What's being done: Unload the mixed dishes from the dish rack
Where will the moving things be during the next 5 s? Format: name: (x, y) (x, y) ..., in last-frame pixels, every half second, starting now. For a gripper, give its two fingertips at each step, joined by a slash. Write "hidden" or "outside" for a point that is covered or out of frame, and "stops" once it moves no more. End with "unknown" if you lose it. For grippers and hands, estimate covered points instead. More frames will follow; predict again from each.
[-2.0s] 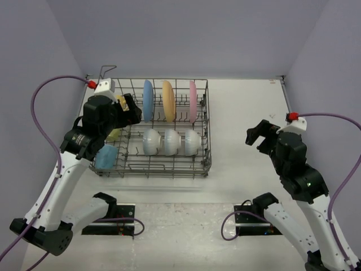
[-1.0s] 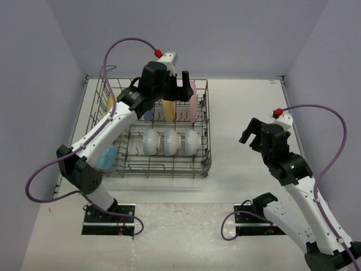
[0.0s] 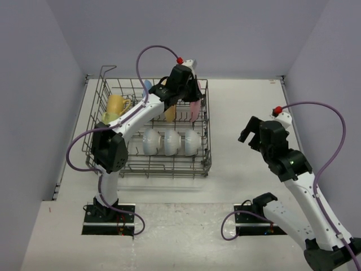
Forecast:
pink plate: (196, 102) (195, 101) (195, 101) (194, 100) (188, 75) (186, 57) (198, 83) (208, 92) (223, 93) (246, 102) (244, 107)
robot's left gripper: (200, 96)/(201, 96) (199, 95)/(200, 95) (199, 96)/(200, 96) (198, 95)/(199, 95) (190, 71)/(191, 71) (190, 65)/(191, 66) (203, 113)/(203, 114) (207, 116)/(207, 117) (201, 92)/(212, 115) (149, 77)/(170, 83) (154, 86)/(173, 90)
robot's right gripper: (243, 132)/(263, 140) (243, 132)/(263, 141) (211, 127)/(228, 130) (206, 133)/(206, 133) (205, 130)/(205, 130) (202, 122)/(216, 126) (231, 83)/(250, 91) (227, 98)/(228, 98) (247, 99)/(247, 99) (258, 115)/(258, 115) (254, 116)/(260, 126)

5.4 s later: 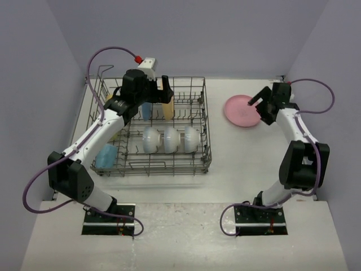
yellow plate: (167, 99) (167, 99) (167, 99) (168, 99) (170, 98) (169, 97) (167, 56) (180, 70) (194, 90) (199, 92) (200, 91)
robot's left gripper: (154, 91)/(173, 93) (155, 95)/(174, 96) (157, 100)/(175, 100) (167, 97)/(170, 97) (172, 96)/(172, 96) (171, 94)/(172, 94) (170, 61)/(170, 61) (186, 101)/(186, 101) (198, 116)/(198, 116) (202, 117)/(202, 117) (198, 101)/(209, 123)
robot's right gripper: (248, 105)/(260, 118) (205, 114)/(221, 119) (206, 123)/(207, 123) (206, 123)/(207, 123) (207, 123)/(207, 123) (206, 123)/(206, 123) (205, 121)/(207, 121) (202, 98)/(221, 103) (217, 88)/(237, 95) (213, 94)/(226, 98) (221, 97)/(221, 97)

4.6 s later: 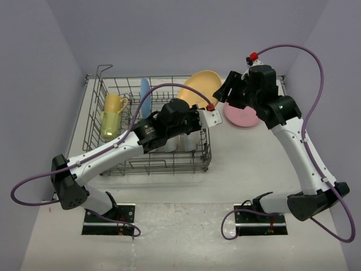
yellow plate: (200, 92) (200, 90) (226, 100) (246, 108) stops
robot's left gripper: (203, 116)/(203, 117) (197, 99)/(208, 122) (139, 77)/(160, 81) (135, 85)/(154, 86) (138, 87)/(157, 89) (139, 89)/(157, 90) (139, 91)/(157, 92) (139, 95)/(156, 95) (143, 99)/(157, 99) (151, 96)/(151, 96) (149, 94)/(150, 93)
robot's right gripper: (214, 94)/(225, 98) (223, 97)/(223, 97) (256, 109)/(256, 109) (262, 118)/(262, 118) (258, 117)/(259, 118) (256, 108)/(266, 119) (221, 105)/(238, 112) (202, 125)/(213, 126) (206, 126)/(206, 126) stops

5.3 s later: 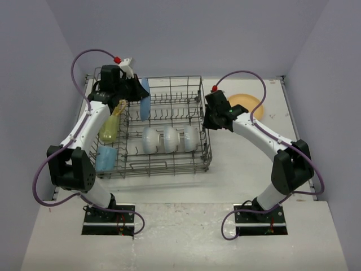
blue plate: (145, 99) (144, 44) (178, 78) (191, 94) (213, 98) (235, 100) (249, 97) (246, 99) (245, 104) (245, 108) (245, 108)
robot's left gripper: (148, 93)/(149, 93) (146, 48)/(147, 49) (177, 96)/(177, 97) (192, 114)/(192, 115) (192, 105)/(196, 125) (166, 83)/(185, 98) (166, 98)/(184, 104) (170, 111)/(187, 118) (172, 113)/(188, 120) (171, 117)/(187, 124) (172, 119)/(187, 127)
robot's right gripper: (205, 126)/(205, 126) (205, 125)/(205, 125) (200, 98)/(220, 104) (212, 83)/(231, 90) (212, 95)/(214, 95) (248, 104)/(249, 105) (259, 103)/(260, 105) (256, 103)/(257, 105) (255, 107)/(256, 109) (252, 105)/(259, 116) (255, 109)/(268, 122)

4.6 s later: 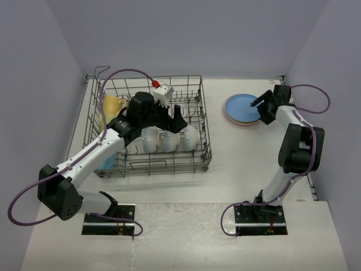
robot's left gripper: (171, 117)/(186, 124) (172, 120)/(187, 128) (176, 129)/(191, 135) (180, 132)/(195, 137) (184, 132)/(198, 136) (188, 138)/(199, 140) (192, 143)/(195, 143) (189, 143)/(191, 144) (194, 135)/(194, 135) (187, 132)/(187, 132) (148, 124)/(165, 126)
robot's right gripper: (251, 106)/(260, 118) (256, 108)/(269, 120) (219, 106)/(236, 114) (199, 125)/(207, 127) (203, 128)/(203, 128) (202, 128)/(202, 129) (202, 129)/(202, 129) (202, 130)/(202, 130) (204, 130)/(204, 130) stops

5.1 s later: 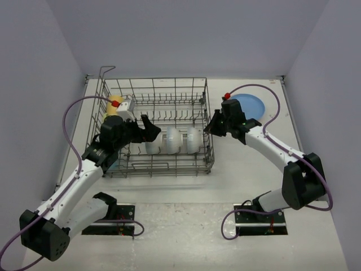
white bowl: (154, 141) (154, 139) (155, 140) (156, 142) (156, 143) (154, 131) (152, 121) (171, 113) (187, 111) (195, 113) (209, 112)
robot's left gripper: (143, 129)/(160, 129) (152, 139)/(161, 140) (156, 140)/(157, 140) (155, 142)/(156, 141) (155, 142)/(156, 141) (157, 134)/(157, 134) (155, 123)/(155, 123) (175, 113)/(175, 113) (197, 131)/(197, 131) (204, 130)/(204, 130) (202, 116)/(211, 138)
robot's right gripper: (206, 130)/(206, 130) (206, 130)/(206, 131) (207, 130)/(207, 131) (207, 132)/(208, 132) (207, 132)/(207, 132) (207, 132)/(207, 132) (208, 131)/(210, 132) (207, 102)/(226, 108) (202, 100)/(221, 100) (206, 114)/(212, 114) (216, 114)/(217, 114)

